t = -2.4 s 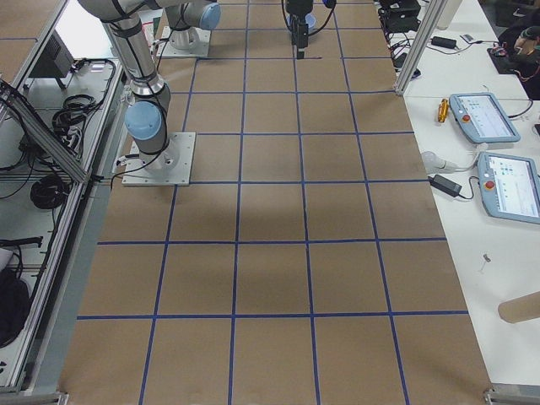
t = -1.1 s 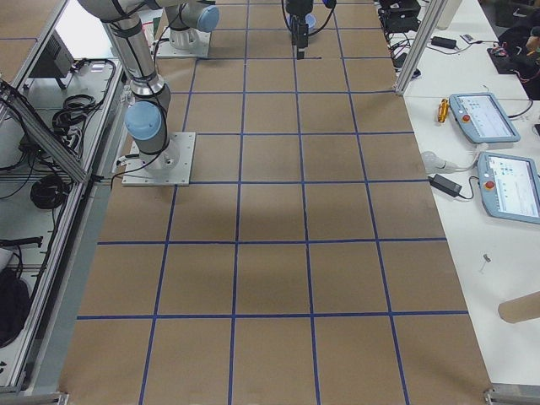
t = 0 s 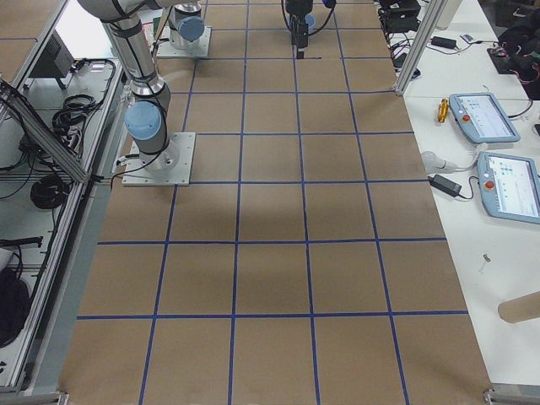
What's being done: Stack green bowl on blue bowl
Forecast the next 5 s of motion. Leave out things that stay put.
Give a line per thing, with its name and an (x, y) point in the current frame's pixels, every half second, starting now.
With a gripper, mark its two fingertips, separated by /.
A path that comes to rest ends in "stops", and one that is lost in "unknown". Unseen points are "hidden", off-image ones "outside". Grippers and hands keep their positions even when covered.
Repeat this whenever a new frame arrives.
green bowl: hidden hidden (313, 4) (310, 8) (308, 12) (307, 17) stops
robot's left gripper: outside outside (289, 12)/(288, 12) (285, 13)/(285, 13) (285, 15)/(284, 15) (293, 9)/(282, 15) outside/(287, 3) outside outside outside outside

